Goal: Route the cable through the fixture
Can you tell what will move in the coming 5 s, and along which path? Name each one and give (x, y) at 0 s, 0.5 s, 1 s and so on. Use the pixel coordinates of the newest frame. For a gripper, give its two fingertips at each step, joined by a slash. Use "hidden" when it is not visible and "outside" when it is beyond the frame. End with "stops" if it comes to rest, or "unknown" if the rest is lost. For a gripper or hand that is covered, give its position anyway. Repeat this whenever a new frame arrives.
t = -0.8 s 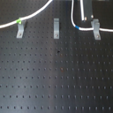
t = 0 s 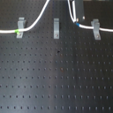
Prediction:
white cable with coloured tape: (55, 21) (55, 20) (56, 19) (56, 21) (56, 22) (56, 23) (56, 25) (56, 25) stops
robot gripper: outside outside (61, 5)/(61, 1) (58, 8)/(58, 5) (56, 12)/(56, 9) (53, 17)/(53, 13) (51, 23)/(51, 20) (51, 24)/(51, 21) (50, 25)/(50, 21) (50, 25)/(50, 21) (49, 25)/(49, 22)

